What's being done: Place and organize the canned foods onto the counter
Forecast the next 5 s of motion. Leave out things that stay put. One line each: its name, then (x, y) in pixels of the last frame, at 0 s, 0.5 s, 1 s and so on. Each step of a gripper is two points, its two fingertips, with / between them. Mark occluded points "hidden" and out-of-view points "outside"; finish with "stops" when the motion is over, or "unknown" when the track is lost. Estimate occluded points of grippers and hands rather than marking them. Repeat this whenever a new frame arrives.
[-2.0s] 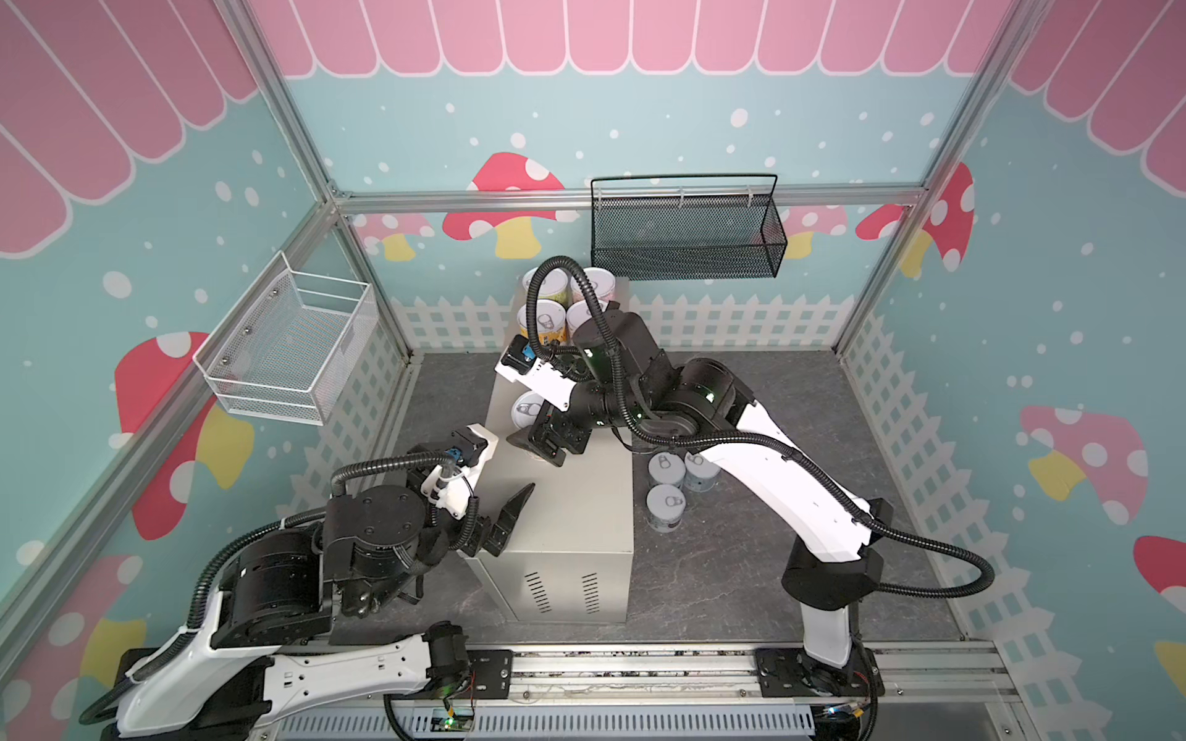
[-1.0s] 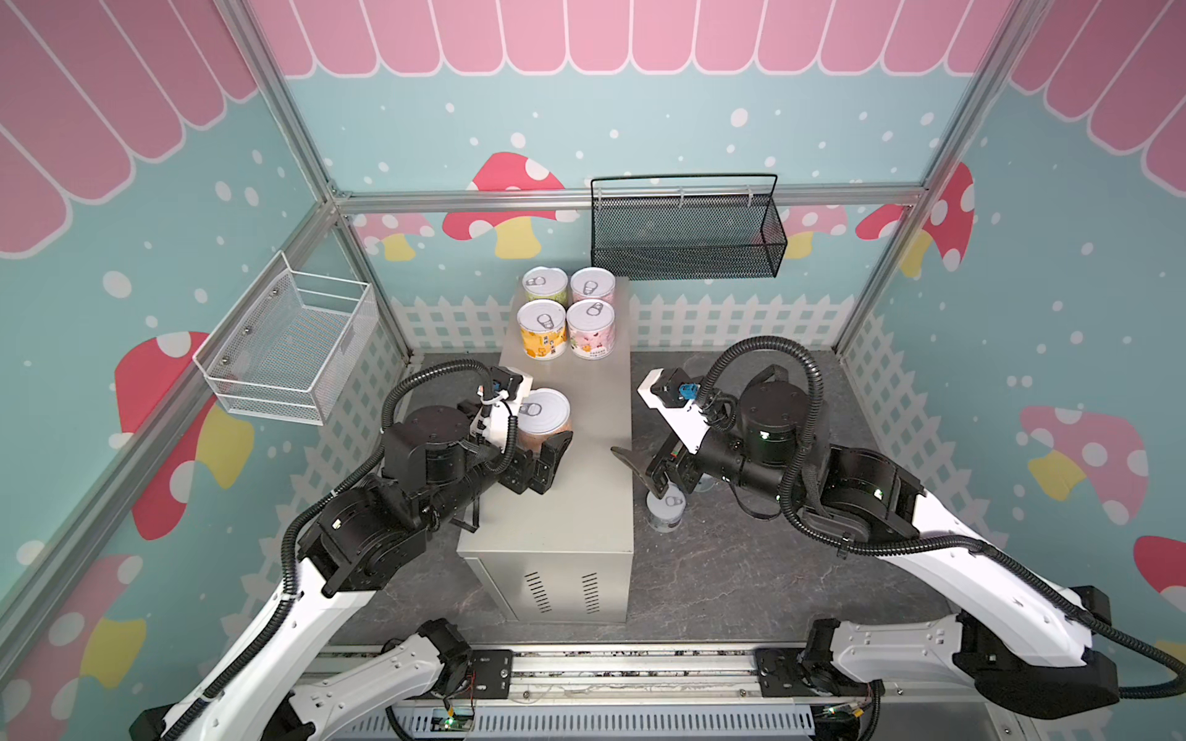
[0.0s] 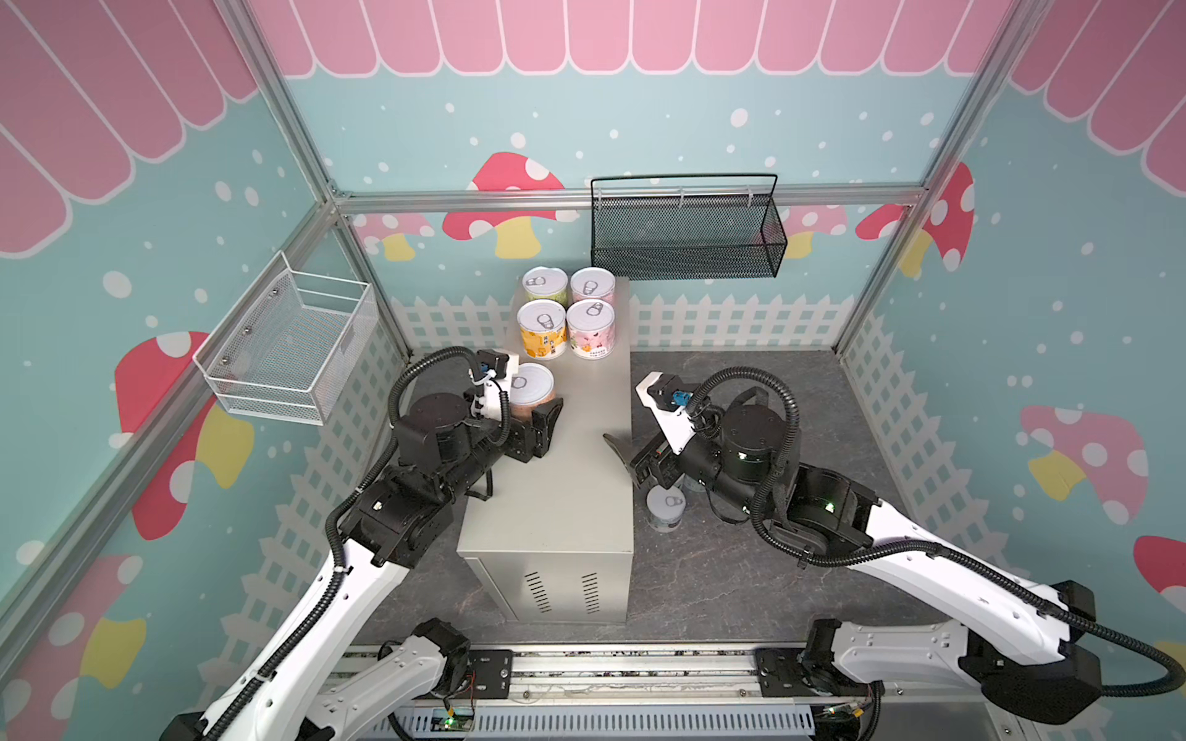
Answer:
orange can: (530, 393) (536, 376) stops
robot's left gripper: (517, 386)/(560, 402) (523, 366)/(574, 384) (498, 397)/(551, 413) (504, 388)/(554, 402) (510, 378)/(557, 391) (521, 370)/(564, 385) stops
robot's right gripper: (603, 433)/(650, 393) (603, 430)/(650, 390) (586, 415)/(634, 376) (593, 392)/(645, 360) (608, 390)/(661, 361) (614, 393)/(665, 364) (617, 394)/(667, 365) (621, 393)/(672, 364) (615, 399)/(663, 367) stops

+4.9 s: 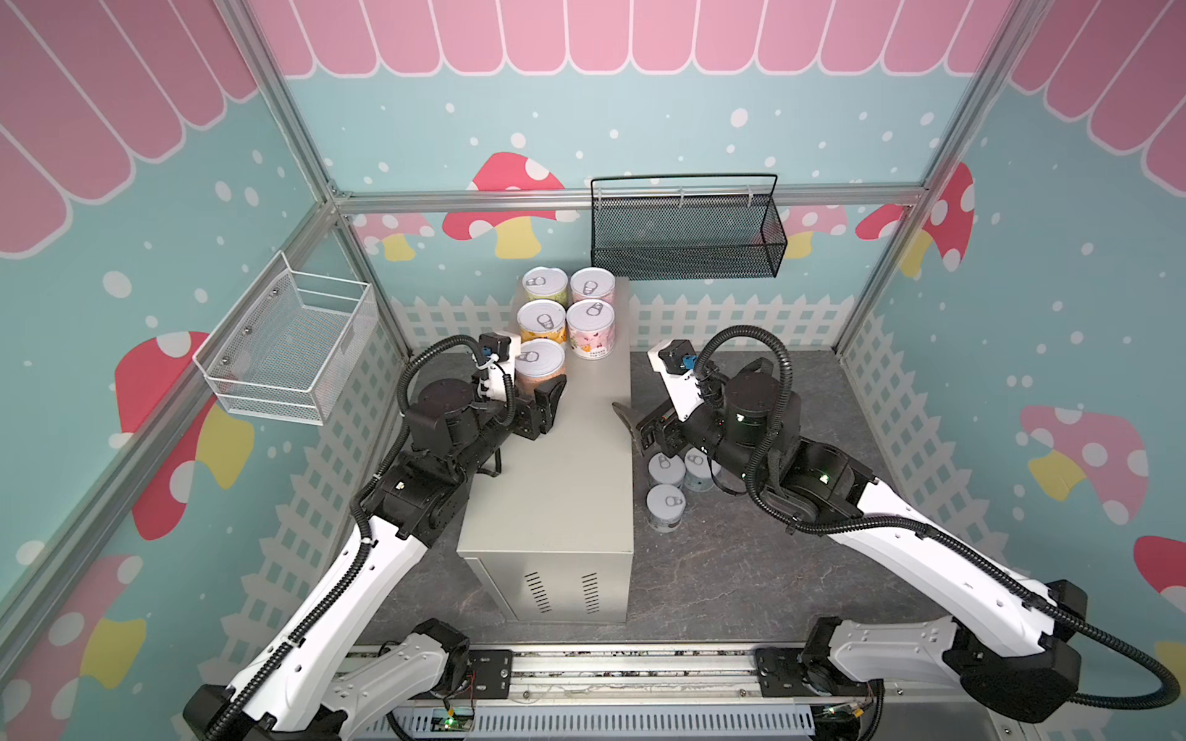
robot's left gripper: (523, 366)/(562, 379) (519, 370)/(558, 383) (518, 363)/(557, 375) (509, 369)/(562, 385) (459, 401)/(519, 411) (420, 383)/(477, 377) (447, 366)/(497, 365) (457, 364)/(505, 365) (462, 365)/(509, 366) stops

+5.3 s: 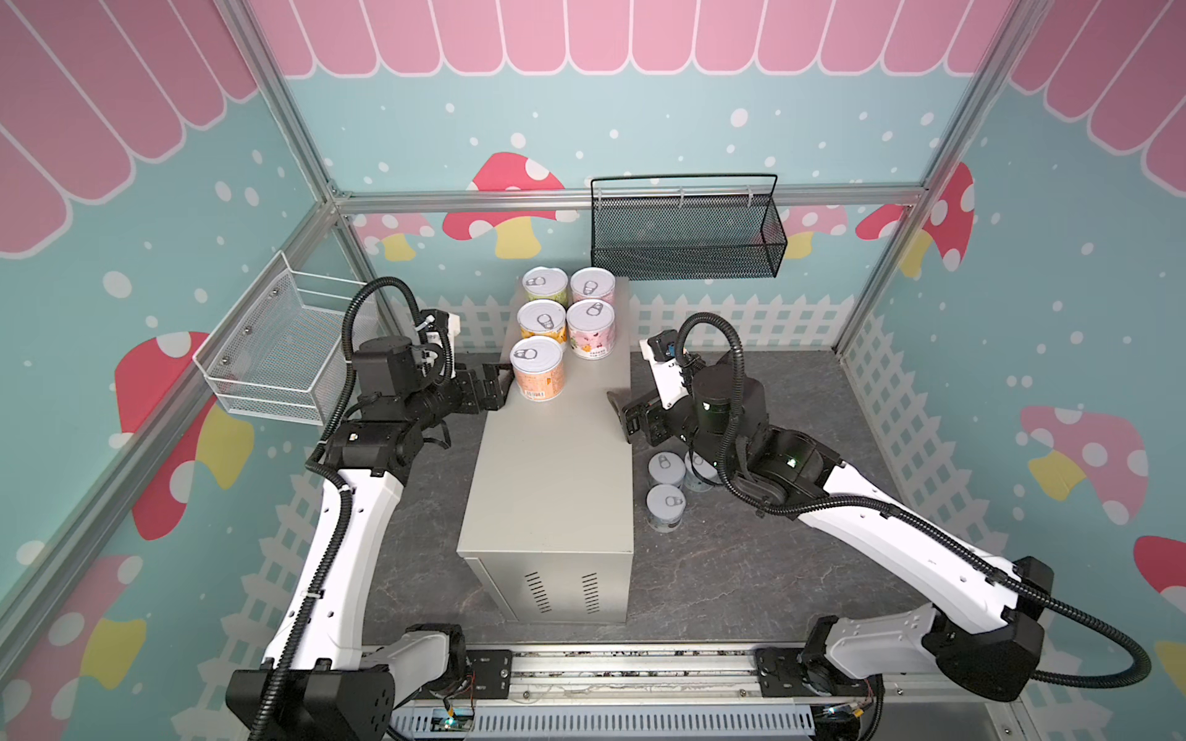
light teal can: (702, 469) (702, 469) (702, 469) (702, 469) (702, 469) (702, 469) (702, 469) (702, 468) (701, 467) (708, 458) (715, 422)
robot's left gripper: (466, 367)/(513, 368) (441, 376)/(495, 377) (427, 384)/(483, 381) (421, 391)/(478, 385) (425, 392)/(482, 386) (430, 392)/(487, 386) (455, 396)/(510, 402) (465, 400)/(519, 411) (470, 402)/(522, 414) (478, 400)/(530, 414) (525, 405)/(569, 433)
robot's right gripper: (609, 391)/(659, 369) (628, 389)/(681, 373) (686, 359)/(741, 358) (702, 360)/(756, 363) (707, 429)/(756, 432) (708, 480)/(755, 482) (695, 491)/(738, 492) (688, 475)/(728, 473) (685, 466)/(718, 463) (693, 462)/(725, 459) (701, 426)/(735, 418)

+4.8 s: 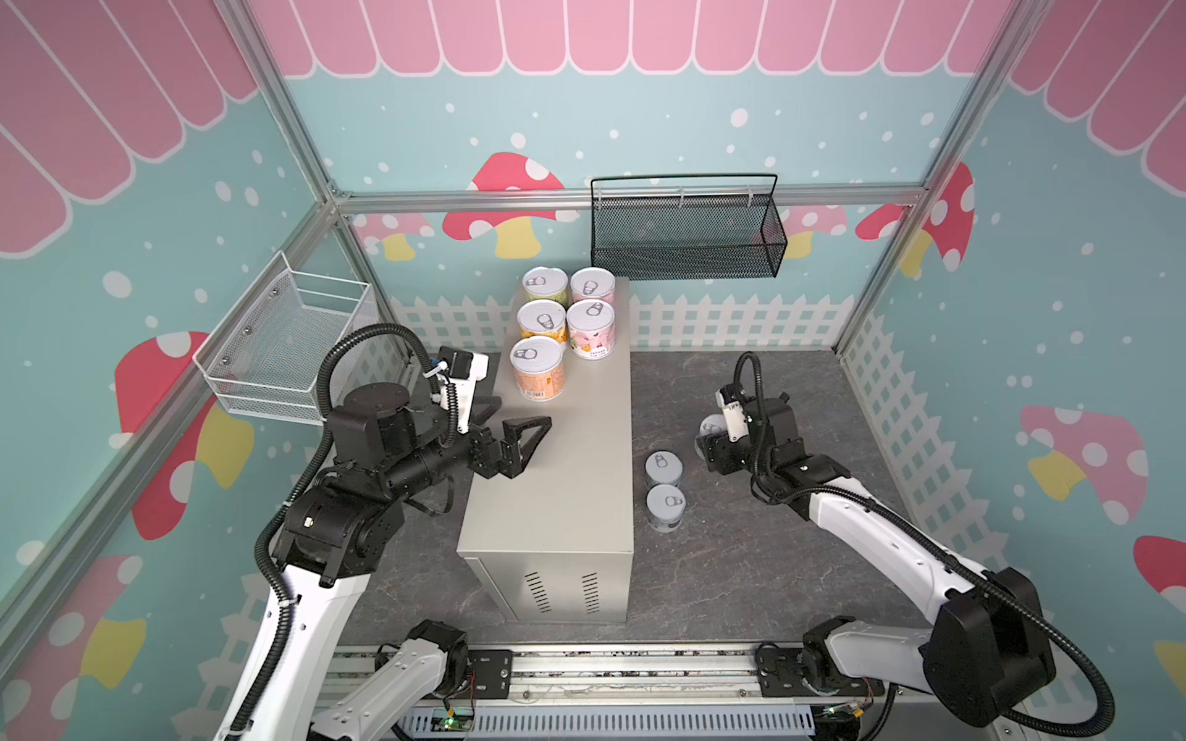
light teal can: (715, 439) (714, 397) (664, 394) (614, 387) (598, 372) stops
robot's left gripper: (502, 402)/(549, 422) (529, 409)/(572, 441) (489, 404)/(544, 428) (475, 402)/(534, 420) (468, 399)/(527, 415) (467, 398)/(527, 414) (470, 399)/(529, 416) (480, 400)/(538, 421) (501, 408)/(553, 437) (515, 415)/(565, 449) (514, 415)/(564, 450)
robot's right gripper: (700, 439)/(733, 433) (698, 407)/(729, 387) (659, 411)/(681, 378) (597, 401)/(625, 371) (581, 384)/(612, 356) (578, 379)/(611, 351) (576, 378)/(613, 347) (587, 398)/(627, 366) (580, 389)/(617, 361) stops

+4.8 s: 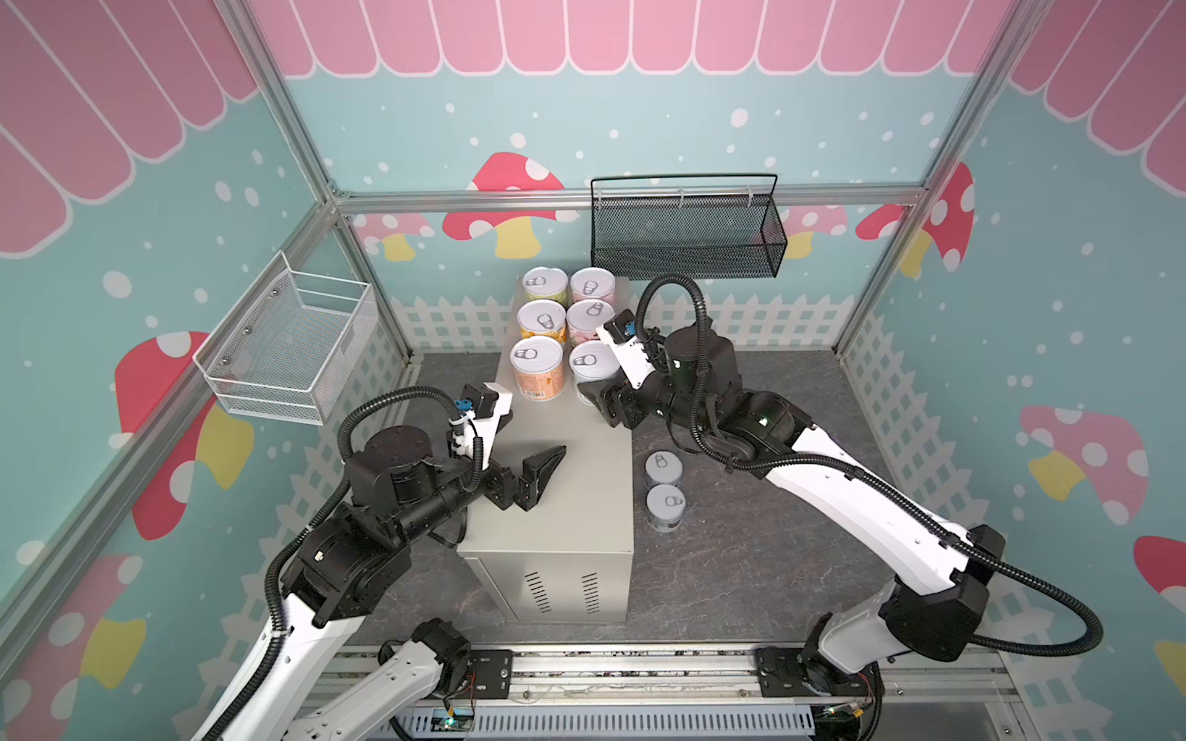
robot's left gripper: (514, 415)/(564, 450) (513, 415)/(563, 450) (512, 415)/(562, 450) (512, 416)/(563, 450) (512, 415)/(562, 449) (512, 415)/(562, 449) (512, 415)/(562, 449) (513, 415)/(563, 449) (513, 415)/(563, 449) (513, 415)/(563, 449) (550, 420)/(593, 462)
robot's right gripper: (581, 383)/(613, 359) (576, 378)/(609, 355) (579, 375)/(612, 352) (578, 374)/(611, 352) (577, 374)/(610, 351) (577, 374)/(610, 351) (577, 374)/(610, 351) (577, 374)/(610, 351) (575, 376)/(612, 350) (584, 389)/(628, 359) (649, 413)/(700, 388)

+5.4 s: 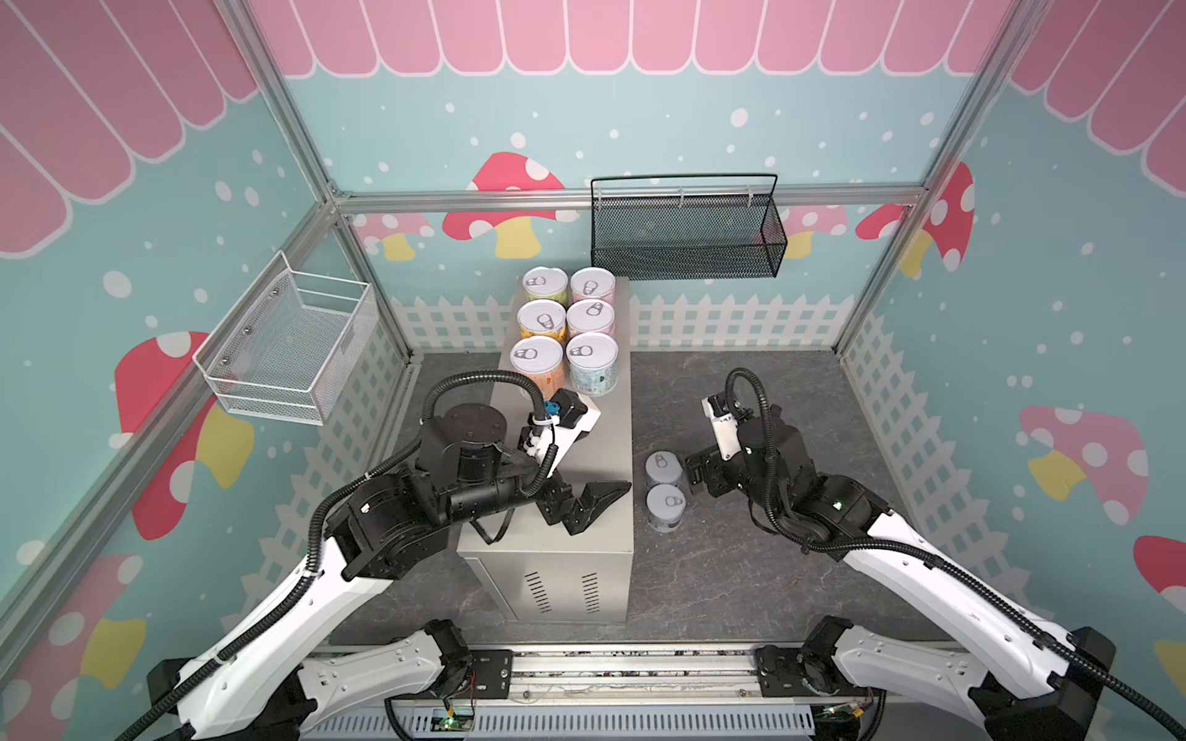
robot's left gripper: (590, 433)/(627, 486) (592, 431)/(632, 484) (536, 417)/(588, 461) (477, 392)/(538, 410) (486, 389)/(545, 405) (487, 390)/(546, 406) (503, 395)/(559, 417) (593, 436)/(633, 489) (652, 460)/(685, 523) (660, 472)/(693, 539) (641, 467)/(678, 531)
robot's right gripper: (675, 452)/(723, 437) (680, 454)/(727, 440) (645, 378)/(694, 361) (628, 364)/(676, 347) (621, 365)/(667, 346) (619, 367)/(665, 347) (632, 367)/(681, 348) (683, 433)/(732, 423) (677, 526)/(720, 518) (653, 525)/(693, 518) (643, 509)/(678, 503)

